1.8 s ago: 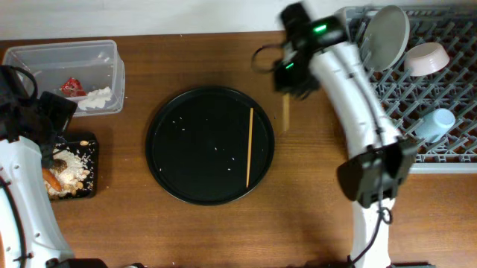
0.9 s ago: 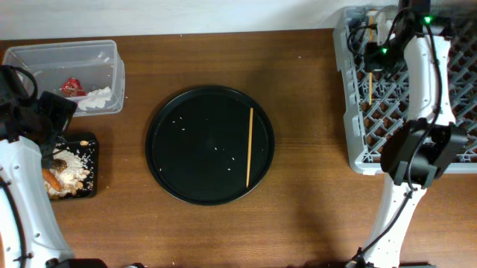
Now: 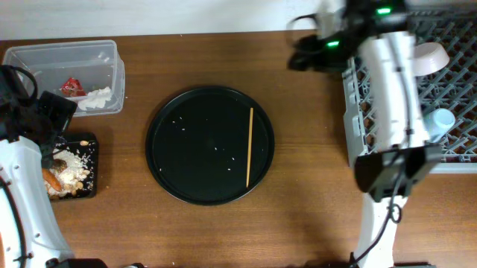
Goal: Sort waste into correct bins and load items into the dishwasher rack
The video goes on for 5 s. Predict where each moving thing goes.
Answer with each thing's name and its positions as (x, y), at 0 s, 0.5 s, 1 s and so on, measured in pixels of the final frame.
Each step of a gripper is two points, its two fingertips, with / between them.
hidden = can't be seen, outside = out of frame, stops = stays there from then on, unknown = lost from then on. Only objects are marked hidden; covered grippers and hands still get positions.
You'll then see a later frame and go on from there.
wooden chopstick: (250, 147) (250, 147) (250, 147) (249, 146) (297, 81) (388, 51) hidden hidden hidden hidden hidden
robot's right gripper: (283, 69)/(307, 70) (231, 127)/(259, 127) (243, 142)/(256, 142) (250, 142)/(251, 142) (301, 69)/(302, 69) (382, 44)/(383, 44) (351, 65)/(371, 65) (362, 69)/(392, 77) (340, 154)/(376, 160) (334, 180)/(370, 186) (332, 178)/(367, 186)

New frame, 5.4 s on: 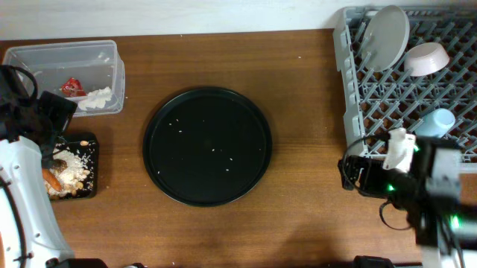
robot's left gripper: (50, 151)/(68, 111) (50, 151)/(68, 111) (50, 151)/(68, 111) (50, 151)/(68, 111) (50, 151)/(68, 111) (50, 151)/(68, 111) (50, 155)/(68, 115) (68, 153)/(101, 123) (115, 160)/(153, 154) (130, 162)/(170, 166) (120, 170)/(162, 171)
robot's right gripper: (341, 162)/(378, 166) (325, 169)/(364, 156) (325, 164)/(365, 151) (337, 163)/(377, 160) stops

